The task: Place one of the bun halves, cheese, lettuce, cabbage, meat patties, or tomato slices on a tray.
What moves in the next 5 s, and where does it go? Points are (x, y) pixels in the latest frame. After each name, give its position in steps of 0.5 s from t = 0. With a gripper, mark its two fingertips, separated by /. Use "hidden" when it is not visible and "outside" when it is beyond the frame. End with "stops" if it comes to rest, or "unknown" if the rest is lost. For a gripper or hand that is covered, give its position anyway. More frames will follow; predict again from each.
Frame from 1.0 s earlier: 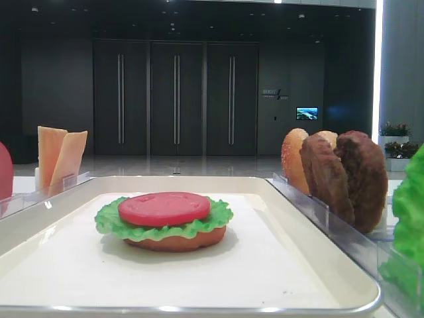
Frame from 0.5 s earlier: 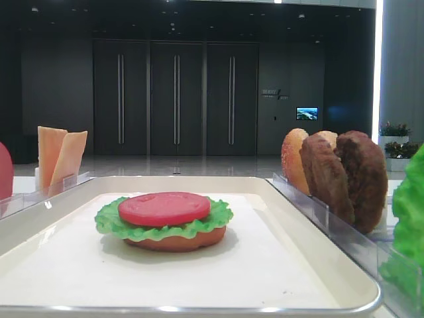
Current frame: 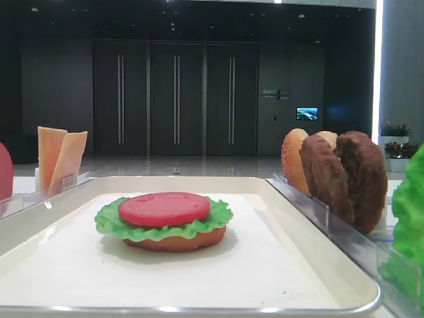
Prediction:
brown meat patty: (327, 180) (327, 180) (327, 180) (327, 180) (327, 180) (326, 174) (296, 131) (162, 116) (134, 147) (144, 164) (152, 176)
robot's right gripper: outside outside outside (330, 64)/(369, 63) (289, 143)/(327, 138) (302, 179)/(331, 173) (283, 123)/(293, 121) (151, 106)/(161, 111) (134, 143)/(144, 149) (139, 147)/(148, 153) (141, 155)/(152, 161)

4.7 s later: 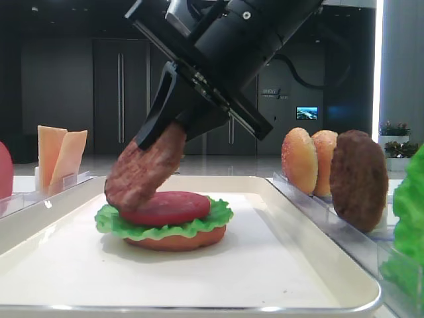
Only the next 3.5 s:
brown meat patty: (145, 166) (157, 184) (167, 198) stops
robot's right gripper: (139, 151)/(148, 157) (143, 156)/(169, 170) (219, 95)/(254, 102) outside outside stops

